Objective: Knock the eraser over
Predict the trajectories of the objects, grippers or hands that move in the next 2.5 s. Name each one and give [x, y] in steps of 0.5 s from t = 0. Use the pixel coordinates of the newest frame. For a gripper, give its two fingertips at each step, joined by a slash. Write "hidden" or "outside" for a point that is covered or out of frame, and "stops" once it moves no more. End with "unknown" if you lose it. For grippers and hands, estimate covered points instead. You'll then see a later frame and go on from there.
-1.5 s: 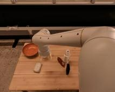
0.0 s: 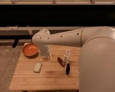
robot's right gripper: [40, 60]/[51, 59] [40, 60]/[52, 59] [52, 59]/[63, 60] [62, 61]/[73, 63] [64, 63]/[75, 67] [62, 65]/[72, 68]

